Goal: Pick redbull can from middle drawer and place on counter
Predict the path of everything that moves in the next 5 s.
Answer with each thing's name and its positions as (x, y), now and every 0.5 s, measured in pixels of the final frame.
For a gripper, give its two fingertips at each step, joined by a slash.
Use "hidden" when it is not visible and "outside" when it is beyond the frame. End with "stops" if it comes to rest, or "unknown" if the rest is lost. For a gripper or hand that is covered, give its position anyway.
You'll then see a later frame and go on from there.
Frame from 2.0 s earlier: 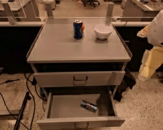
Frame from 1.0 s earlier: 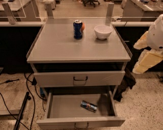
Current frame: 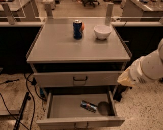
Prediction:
robot gripper with yellow fingers: (120, 77)/(118, 82) (116, 84)/(114, 88) (112, 91)/(111, 95) (107, 97)/(106, 100) (103, 102)/(101, 105) (99, 106)/(98, 109) (98, 106)/(97, 109) (94, 105)/(93, 108) (90, 104)/(89, 107) (90, 100)/(86, 111) (90, 99)/(84, 112)

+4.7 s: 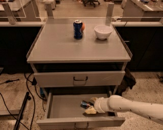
Red Bull can: (89, 106) (89, 106) (89, 106) (89, 106) (88, 107) (88, 107) (88, 106) (89, 103) (91, 101) (91, 101) (92, 98)
robot gripper with yellow fingers: (91, 99)/(85, 112) (90, 99)/(84, 112) (89, 100)/(83, 112) (89, 101)/(83, 112) (88, 102)/(84, 111) (88, 103)/(84, 110) (88, 102)/(85, 109) (88, 99)/(86, 107) (89, 96)/(88, 105) (89, 96)/(89, 105) (90, 93)/(90, 102)

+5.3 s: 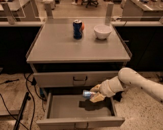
Red Bull can: (92, 96) (94, 86) (95, 76) (94, 71) (92, 62) (89, 52) (86, 46) (84, 47) stops
robot gripper with yellow fingers: (90, 90)/(90, 100) (92, 81)/(92, 91) (93, 71)/(93, 81) (92, 65)/(92, 76) (91, 56)/(91, 68) (87, 46)/(87, 58) (84, 41)/(83, 52) (82, 42)/(81, 52) (81, 44)/(80, 53) stops

